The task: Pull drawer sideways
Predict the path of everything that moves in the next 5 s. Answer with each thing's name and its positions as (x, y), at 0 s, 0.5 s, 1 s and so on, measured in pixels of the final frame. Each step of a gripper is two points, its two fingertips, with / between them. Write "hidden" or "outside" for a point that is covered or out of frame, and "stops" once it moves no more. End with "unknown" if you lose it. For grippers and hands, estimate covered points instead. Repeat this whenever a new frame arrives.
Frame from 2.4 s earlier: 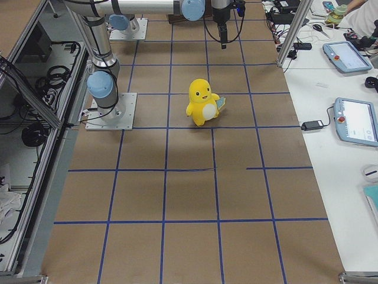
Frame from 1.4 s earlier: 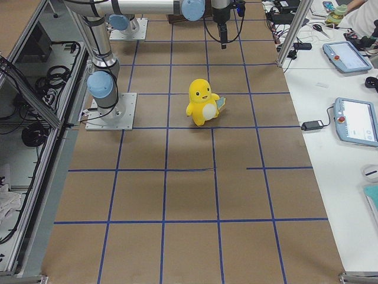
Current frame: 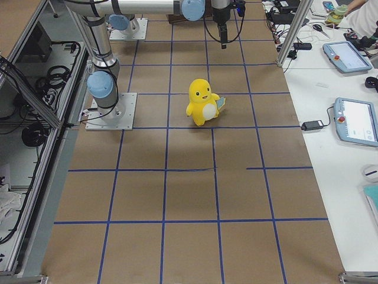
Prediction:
robot's left gripper: outside/(199, 3) outside/(195, 11) outside/(189, 10) outside/(187, 5) outside outside outside/(193, 3) outside/(193, 1) stops

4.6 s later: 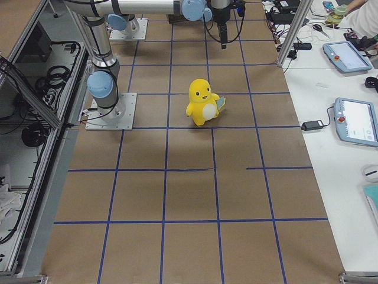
robot's left gripper: outside outside outside/(194, 1) outside/(195, 3) (196, 1)/(195, 4) (197, 2)/(195, 6) (198, 3)/(196, 6) (198, 3)/(197, 7) (199, 5)/(197, 8) (199, 3)/(196, 9) outside/(196, 7)

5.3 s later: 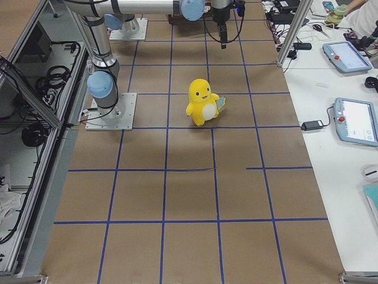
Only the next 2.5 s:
robot's left gripper: outside/(194, 1) outside outside outside outside outside

